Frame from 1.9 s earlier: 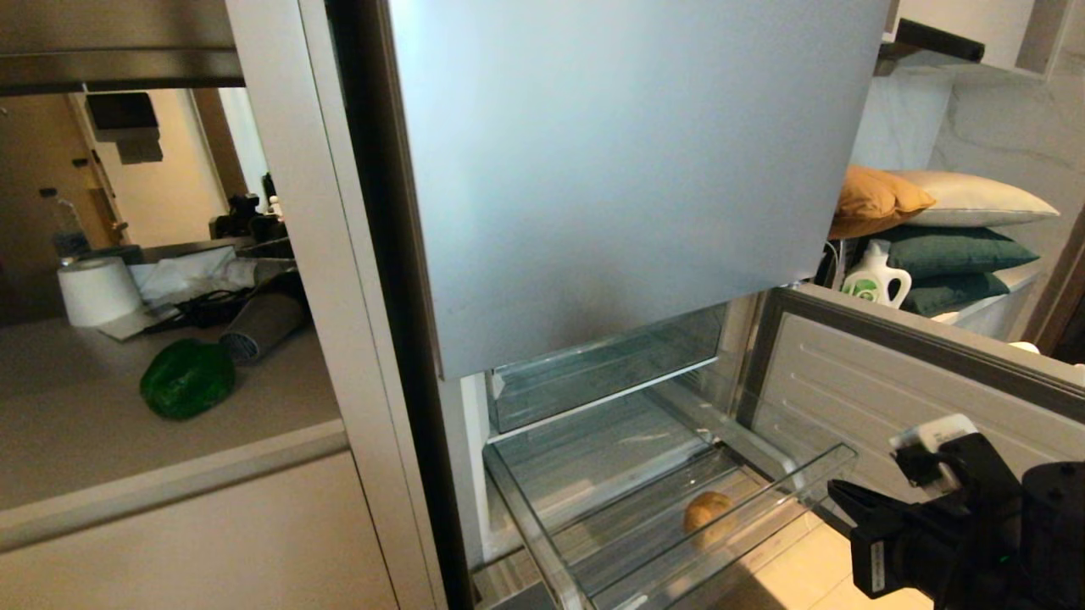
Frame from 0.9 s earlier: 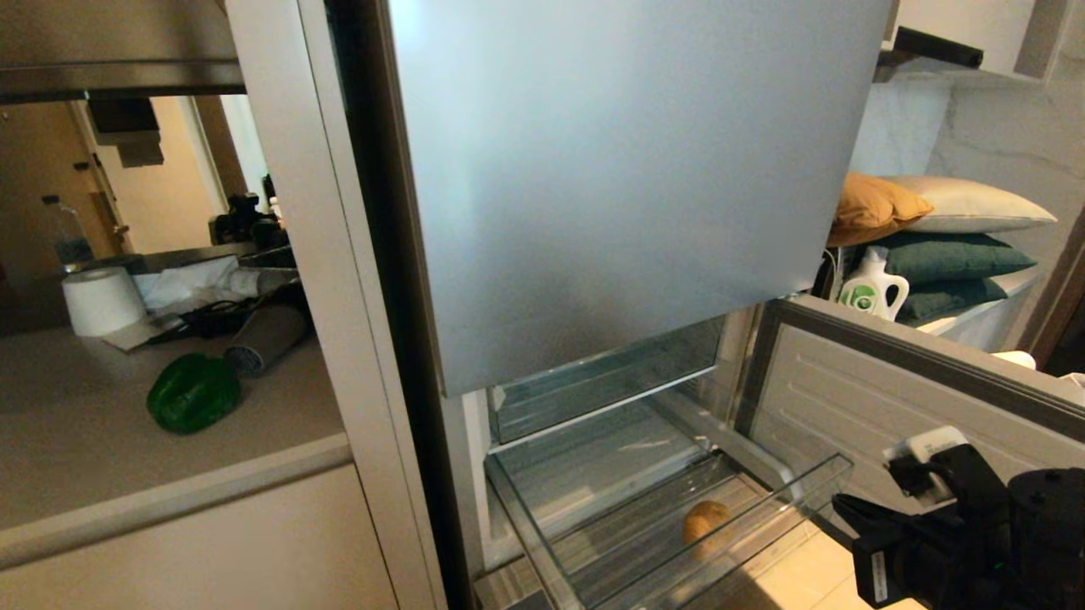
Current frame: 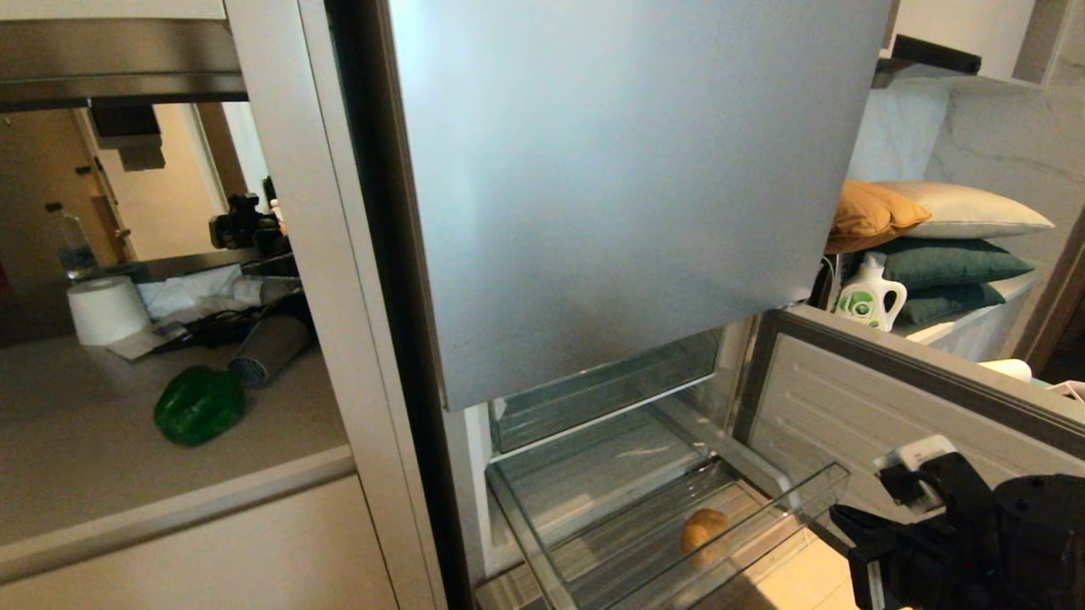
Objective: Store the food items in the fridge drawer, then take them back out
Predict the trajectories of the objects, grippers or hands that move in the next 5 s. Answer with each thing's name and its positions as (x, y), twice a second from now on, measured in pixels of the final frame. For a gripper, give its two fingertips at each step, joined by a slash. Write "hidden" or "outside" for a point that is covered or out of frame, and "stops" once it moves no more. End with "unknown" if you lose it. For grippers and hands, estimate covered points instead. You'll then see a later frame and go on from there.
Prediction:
robot's right gripper: (840, 499)/(842, 498) (796, 480)/(798, 480) (730, 469)/(753, 466) (698, 484)/(744, 480) (692, 507)/(744, 501) (694, 505)/(747, 496) (692, 463)/(746, 446) (682, 456)/(731, 434) (682, 472)/(731, 452) (680, 472)/(729, 451) (691, 474)/(741, 449)

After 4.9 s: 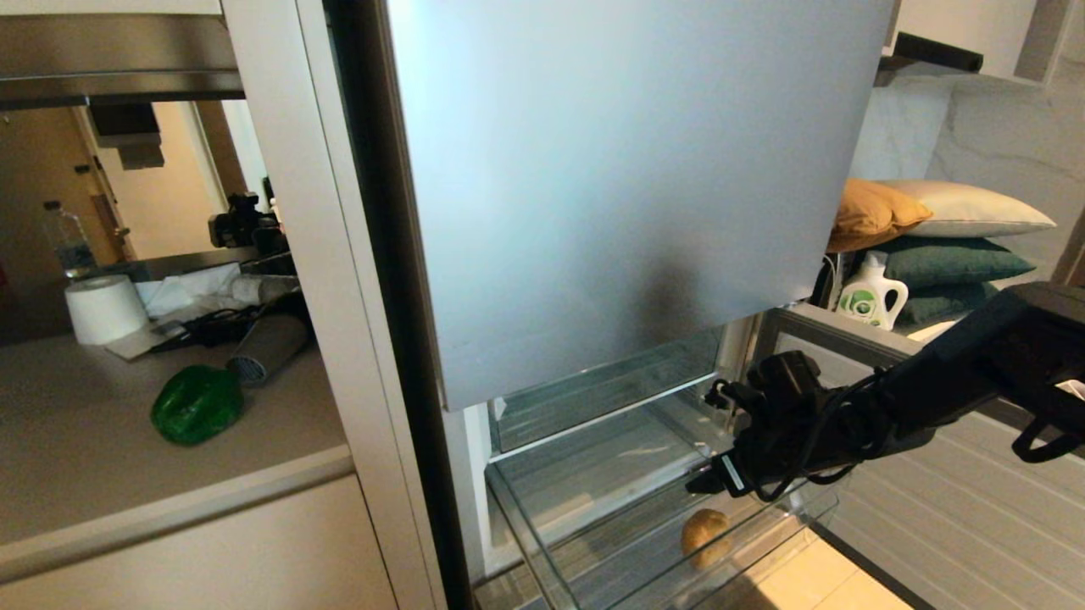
robot's right gripper: (691, 479)/(741, 455) (688, 461)/(737, 436) (688, 465)/(737, 438) (685, 466)/(734, 440) (683, 471)/(730, 445) (680, 478)/(726, 451) (688, 495)/(735, 468) (713, 494)/(761, 470) (713, 489)/(760, 464) (718, 485)/(769, 462) (726, 485)/(777, 463)

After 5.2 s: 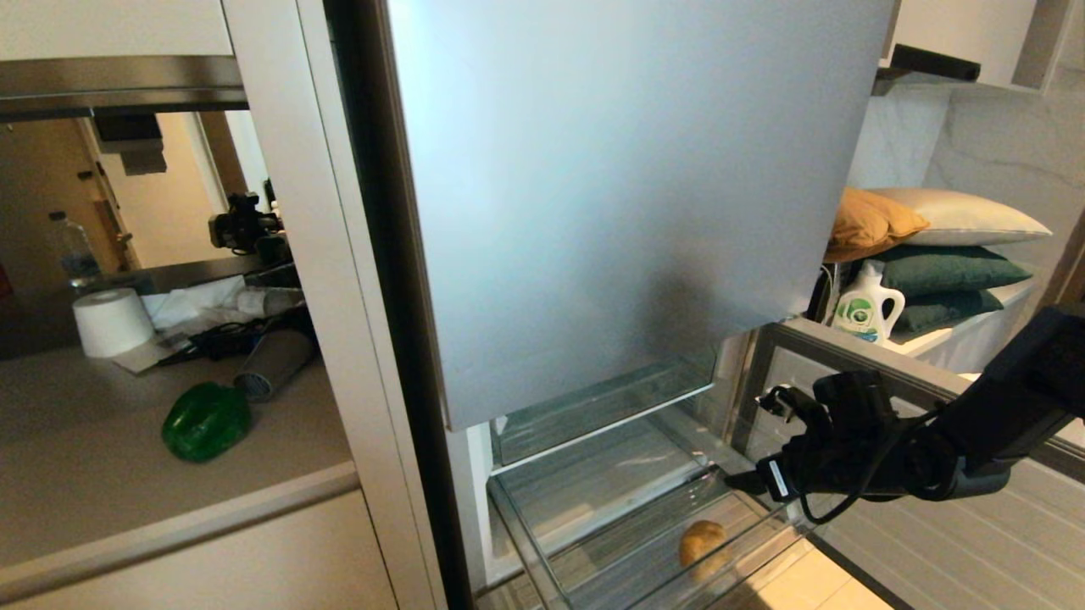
brown potato: (704, 549) (715, 549) (766, 549) stops
robot's right gripper: (730, 474)/(782, 453) (732, 478)/(784, 457) (733, 475)/(784, 454) (733, 500)/(782, 479) (733, 519)/(780, 497) (730, 505)/(777, 485) (734, 498)/(781, 481) (741, 500)/(789, 484) (750, 499)/(799, 485) (746, 498)/(795, 485) (744, 489)/(792, 478)

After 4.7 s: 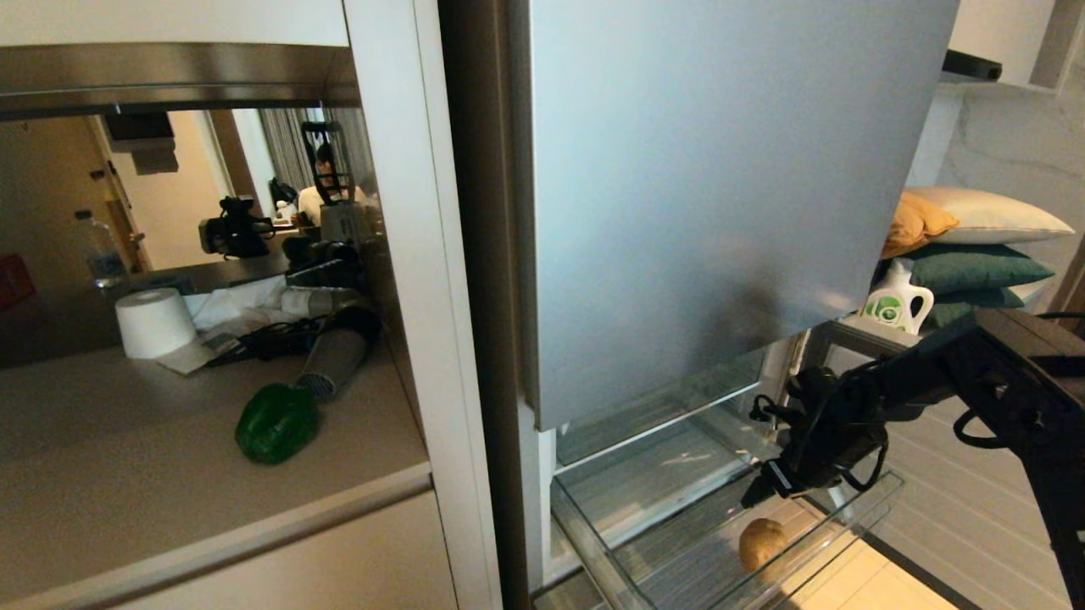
robot's right gripper: (747, 496)/(795, 485) (745, 488)/(793, 477) (743, 506)/(790, 494) (750, 524)/(798, 511) (755, 523)/(804, 507) (757, 506)/(807, 490) (759, 497)/(809, 483) (762, 516)/(813, 501) (761, 498)/(812, 484) (755, 465)/(806, 454) (758, 486)/(807, 473)

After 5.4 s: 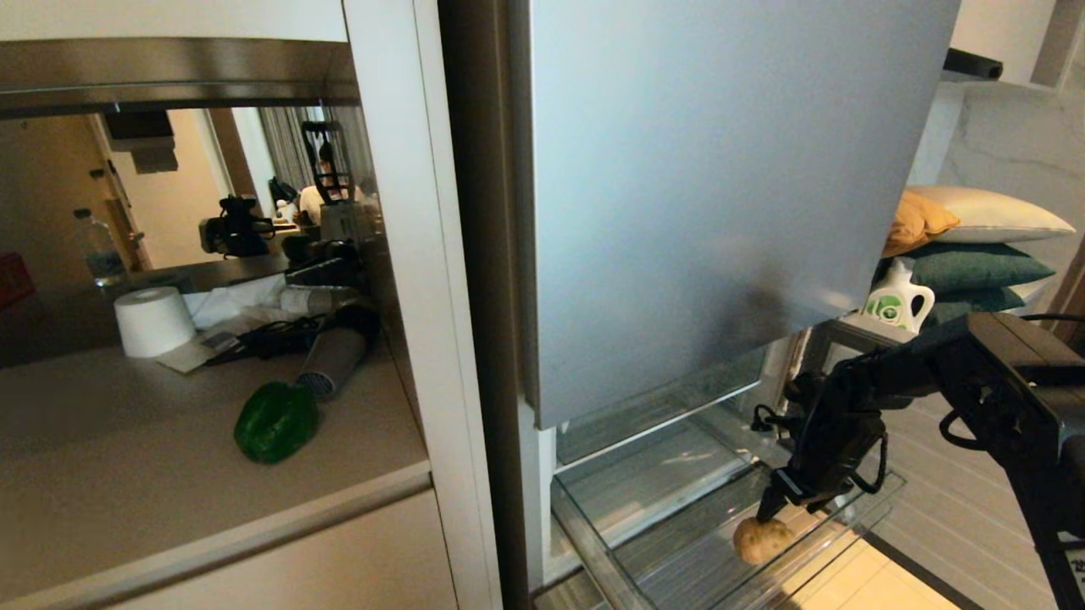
brown potato: (766, 542) (768, 530) (768, 518) (760, 511) (761, 510) (762, 509) (763, 508) (766, 508) (768, 508) (767, 507) (770, 493)
robot's right gripper: (762, 512)/(811, 499) (766, 513)/(816, 497) (756, 466)/(807, 459) (755, 465)/(805, 459) (752, 490)/(800, 482) (746, 499)/(793, 487) (742, 502)/(787, 487) (742, 511)/(789, 495) (743, 513)/(789, 497) (751, 511)/(784, 499) (754, 500)/(780, 491)

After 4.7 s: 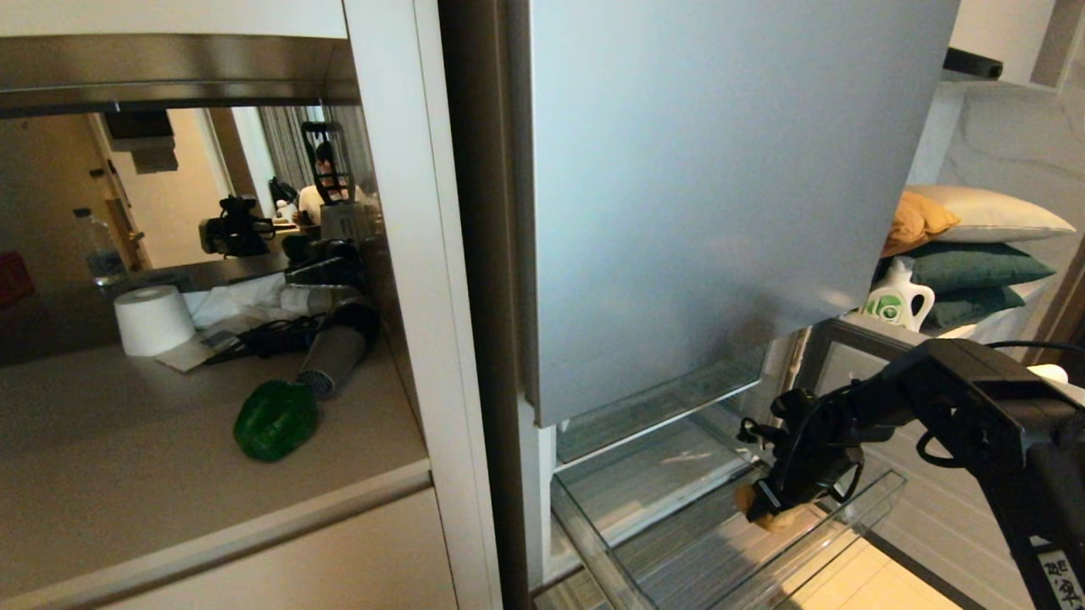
brown potato: (766, 507) (773, 481) (790, 462) (829, 484) (856, 541) (867, 582) (865, 589) (873, 561) (900, 501) (921, 453) (922, 460)
robot's right gripper: (754, 509)/(780, 500) (756, 479)/(782, 470) (773, 463)/(800, 453) (816, 481)/(847, 468) (846, 560)/(881, 545) (850, 592)/(886, 577) (846, 606)/(882, 592) (845, 560)/(884, 551) (874, 474)/(918, 461) (893, 457)/(940, 445) (894, 463)/(942, 451)

